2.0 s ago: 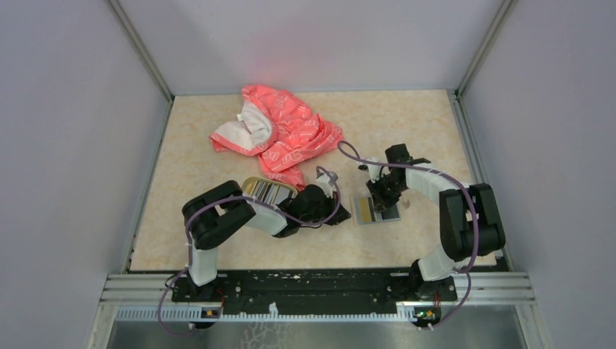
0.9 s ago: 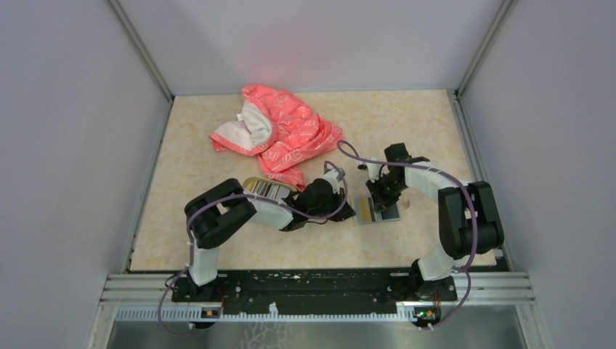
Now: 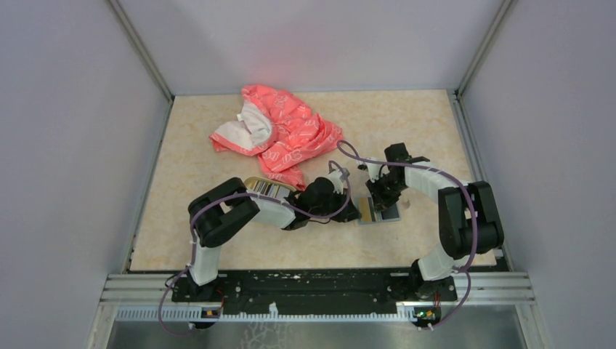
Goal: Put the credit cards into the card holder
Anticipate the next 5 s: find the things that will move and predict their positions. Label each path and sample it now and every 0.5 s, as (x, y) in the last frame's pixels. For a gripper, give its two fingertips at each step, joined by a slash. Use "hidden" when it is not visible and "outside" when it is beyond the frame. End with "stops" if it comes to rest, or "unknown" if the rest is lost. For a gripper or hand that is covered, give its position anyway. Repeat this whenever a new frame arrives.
gold credit card: (366, 210) (368, 211) (368, 211) (368, 211) (368, 211) (368, 211) (368, 211) (368, 211) (370, 210) (376, 209) (384, 207)
robot's left gripper: (359, 215)/(361, 216) (362, 214)/(365, 215) (358, 210)/(361, 211) (358, 215)/(363, 216) (356, 215)/(361, 216) (361, 212)/(365, 213) (359, 215)/(364, 215) (360, 214)/(365, 215) (364, 212)/(369, 212) (374, 207)/(379, 208) (382, 207)/(388, 208)
robot's right gripper: (375, 211)/(375, 210) (375, 211)/(375, 210) (375, 211)/(376, 211) (375, 211)/(376, 211) (375, 211)/(376, 211) (375, 211)/(376, 211) (375, 211)/(376, 211) (375, 211)/(376, 211) (375, 206)/(376, 205) (384, 194)/(387, 193) (390, 192)/(393, 190)

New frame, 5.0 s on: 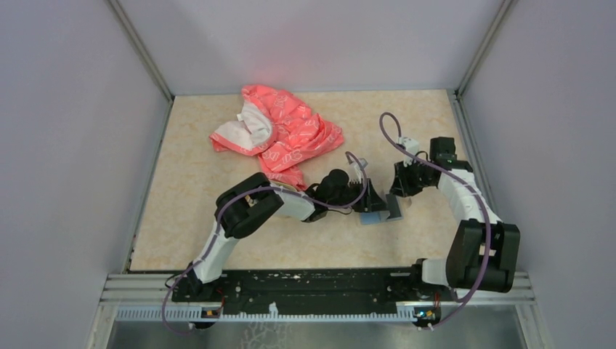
robot's left gripper: (383, 207)/(389, 208) (382, 207)/(388, 208) (346, 191)/(355, 199) (276, 184)/(300, 192) (269, 187)/(284, 192) (274, 196)/(284, 199) (282, 199)/(287, 200) (291, 197)/(295, 198) (290, 200)/(298, 202) (286, 198)/(291, 199) (292, 202)/(297, 202)
robot's right gripper: (390, 192)/(394, 190) (393, 188)/(396, 186) (386, 181)/(392, 175) (357, 197)/(365, 171) (359, 200)/(368, 176) stops

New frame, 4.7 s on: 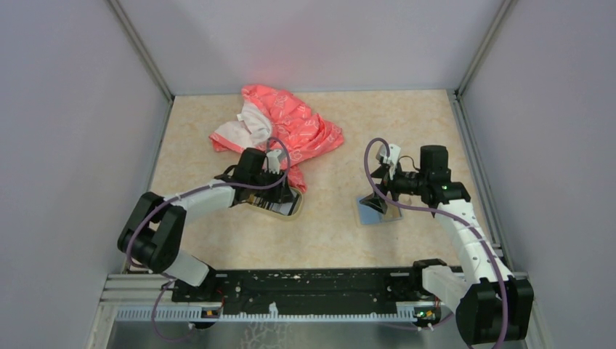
gold card with black stripe: hidden hidden hidden hidden hidden hidden hidden hidden (277, 198) (276, 195) (268, 186)
robot's left gripper: (288, 198)/(294, 199) (294, 202)/(298, 203) (292, 202)/(294, 202) (290, 201)/(292, 201) (288, 199)/(290, 200) (286, 200)/(288, 200) (284, 200)/(286, 200) (281, 199)/(281, 199) (279, 199)/(280, 199) (276, 195)/(277, 195) (267, 185)/(267, 185)

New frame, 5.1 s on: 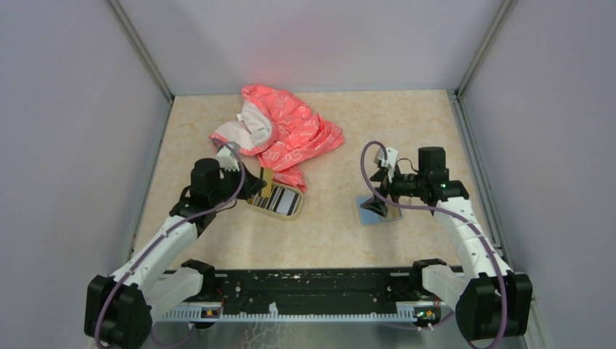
gold card with black stripe: (266, 182) (302, 195) (334, 201) (341, 202) (340, 214) (339, 221) (340, 222) (339, 225) (351, 221) (366, 213) (372, 208)
robot's left gripper: (266, 183)/(266, 183) (307, 208)/(307, 208) (336, 201)/(336, 201) (342, 201)/(342, 201) (316, 187)/(321, 207) (322, 203)/(325, 221) (333, 212)/(335, 221) (336, 219)/(336, 219) (338, 217)/(338, 217) (366, 202)/(366, 202) (368, 201)/(368, 201)
robot's right gripper: (360, 204)/(369, 180) (354, 219)/(356, 193) (343, 222)/(343, 203) (340, 208)/(340, 206) (339, 217)/(339, 216) (342, 227)/(341, 227) (342, 229)/(341, 228) (343, 232)/(341, 225) (371, 194)/(379, 180) (407, 194)/(412, 190) (405, 202)/(412, 198)

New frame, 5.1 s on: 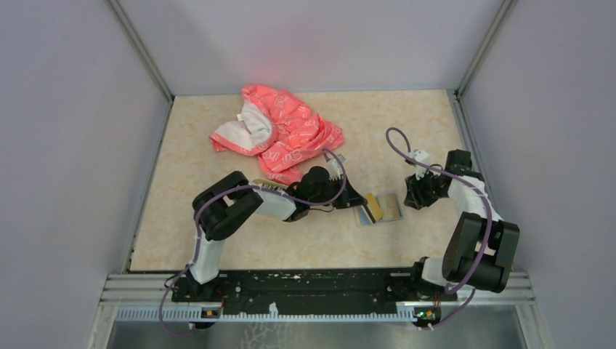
gold card with black stripe: (372, 208) (371, 210) (373, 209) (376, 208) (377, 208) (379, 208) (380, 208) (381, 208) (382, 208) (384, 208) (388, 207)
robot's right gripper: (405, 203)/(412, 198) (405, 203)/(411, 199) (405, 203)/(411, 199) (405, 203)/(411, 198) (405, 202)/(411, 198) (405, 202)/(410, 198) (404, 202)/(410, 198) (402, 202)/(408, 198) (402, 202)/(408, 196) (381, 193)/(382, 189) (363, 210)/(363, 209)

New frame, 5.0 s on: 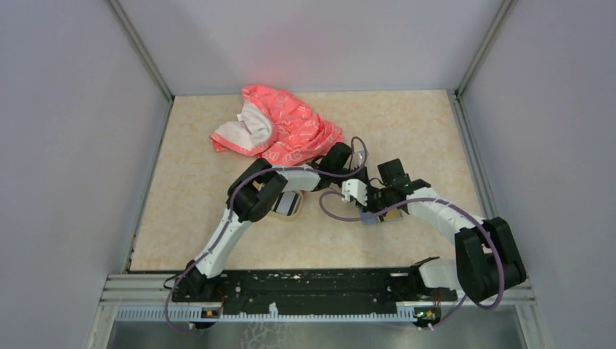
robot's left gripper: (377, 202)/(378, 201) (377, 202)/(379, 201) (377, 202)/(380, 201) (373, 198)/(378, 197) (356, 191)/(361, 193) (342, 225)/(348, 227) (345, 230)/(352, 231) (355, 228)/(362, 228) (355, 227)/(361, 223) (359, 224)/(365, 218) (358, 221)/(365, 219)
robot's right gripper: (364, 209)/(364, 209) (371, 209)/(371, 209) (381, 209)/(381, 208) (380, 207)/(380, 205) (387, 195)/(395, 181) (397, 195)/(410, 185) (397, 202)/(408, 195) (397, 206)/(406, 200) (395, 205)/(402, 201) (394, 206)/(400, 203) (388, 213)/(393, 210)

